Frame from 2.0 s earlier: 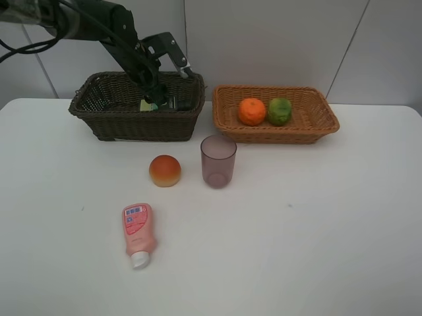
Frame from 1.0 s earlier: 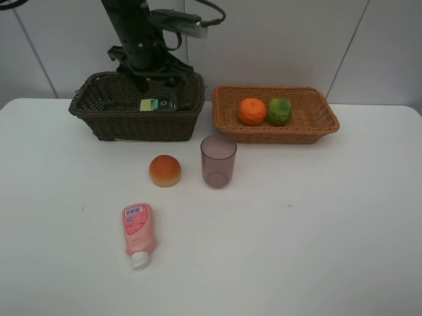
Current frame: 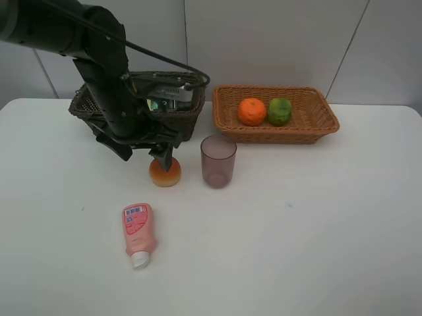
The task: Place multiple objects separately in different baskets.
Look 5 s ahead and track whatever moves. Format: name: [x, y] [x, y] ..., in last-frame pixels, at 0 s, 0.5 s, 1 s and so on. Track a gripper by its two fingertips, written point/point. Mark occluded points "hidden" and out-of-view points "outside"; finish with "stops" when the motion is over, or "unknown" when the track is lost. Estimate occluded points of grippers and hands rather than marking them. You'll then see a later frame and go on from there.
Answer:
translucent purple cup: [218, 161] [218, 161] [218, 161] [218, 161] [218, 161] [218, 161] [218, 161] [219, 158] [220, 157] [216, 146] [192, 110]
black robot gripper: [126, 161]/[167, 171] [147, 146]/[189, 153] [165, 136]/[207, 141] [173, 141]/[213, 147] [180, 145]/[219, 154] [188, 149]/[224, 158] [194, 150]/[219, 157] [202, 152]/[212, 154] [204, 152]/[210, 154] [199, 140]/[206, 142] [174, 105]/[181, 105]

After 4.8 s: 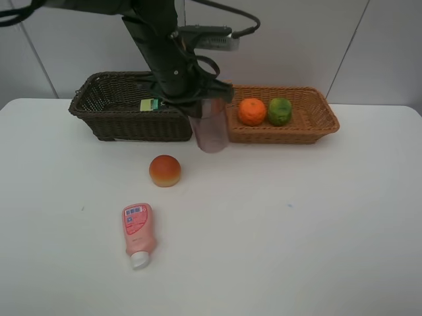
translucent purple cup: [209, 124] [156, 80] [108, 67] [109, 83] [111, 93] [109, 100] [108, 100] [107, 101] [107, 101] hidden hidden
black robot gripper: [191, 117]/[197, 118] [138, 79]/[145, 76] [88, 66]/[97, 64] [92, 80]/[100, 80] [94, 91]/[103, 91] [91, 98]/[103, 98] [96, 92]/[121, 97] [102, 88]/[141, 97] [104, 141]/[147, 150] [103, 188]/[151, 192] [105, 204]/[153, 204]

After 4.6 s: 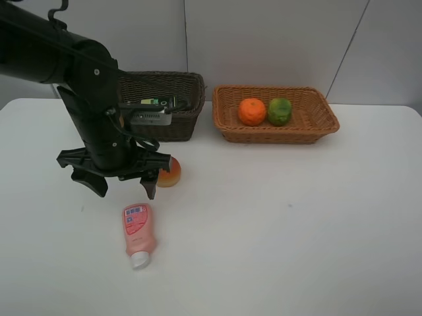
pink bottle with white cap: [139, 234] [139, 234] [139, 234] [139, 234] [138, 235] [137, 235] [138, 235] [138, 234] [141, 218] [146, 164] [151, 111]
black robot gripper: [103, 197]/[152, 199] [105, 205]/[154, 205] [108, 214]/[156, 211] [111, 221]/[157, 216] [114, 225]/[155, 221] [118, 229]/[154, 225] [121, 232]/[154, 226] [121, 230]/[154, 224] [124, 212]/[156, 206] [133, 160]/[160, 157] [142, 109]/[163, 108]

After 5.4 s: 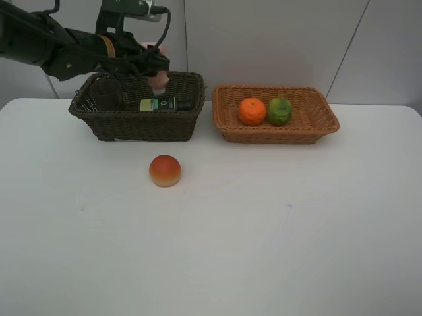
pink bottle with white cap: [156, 68] [165, 81] [166, 84] [166, 103] [169, 107] stops
black robot gripper: [149, 68]/[166, 68] [159, 80]/[176, 80] [160, 83]/[176, 82] [153, 85]/[175, 82] [149, 61]/[162, 56] [129, 84]/[157, 82] [127, 112]/[162, 117] [131, 133]/[169, 142] [141, 144]/[178, 155] [147, 155]/[183, 168] [147, 165]/[182, 178]

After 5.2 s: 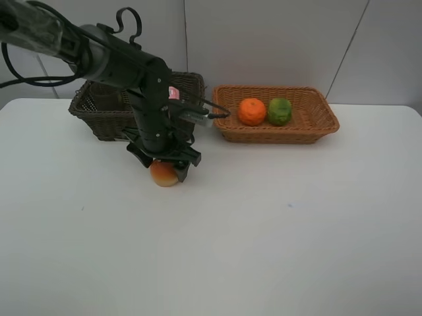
round orange-brown bun: [166, 171] [166, 170] [168, 169] [169, 169] [208, 117] [233, 96] [238, 105] [236, 115] stops
black robot gripper: [147, 168]/[181, 182] [150, 166]/[183, 180] [152, 164]/[182, 178] [153, 163]/[183, 177] [191, 111]/[223, 120] [218, 93]/[248, 98] [224, 102]/[252, 107] [218, 105]/[255, 110] [217, 97]/[257, 104] [186, 83]/[224, 90] [53, 80]/[89, 87]

